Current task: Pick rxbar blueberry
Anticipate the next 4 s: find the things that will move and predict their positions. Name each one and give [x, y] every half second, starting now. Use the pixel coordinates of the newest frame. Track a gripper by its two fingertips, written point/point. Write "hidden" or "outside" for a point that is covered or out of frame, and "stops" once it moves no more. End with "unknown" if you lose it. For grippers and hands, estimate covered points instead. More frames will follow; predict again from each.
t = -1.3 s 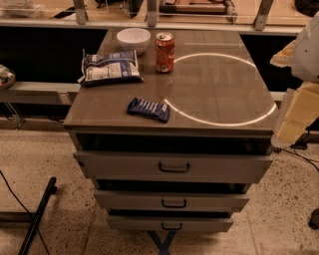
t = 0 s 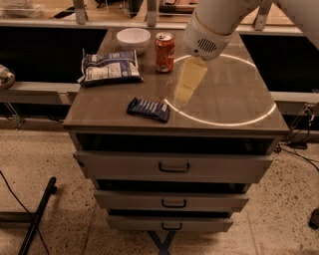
blue rxbar snack bar: [149, 110] [149, 110] [149, 110] [149, 110] [149, 110] [149, 110] [148, 110] [150, 106] [150, 89]
robot gripper: [178, 106]/[178, 94] [176, 111]/[176, 97] [173, 123]/[174, 106] [159, 126]/[162, 109] [151, 126]/[155, 108] [146, 123]/[151, 105] [144, 120]/[149, 106] [147, 108]/[151, 101] [149, 89]/[152, 85]

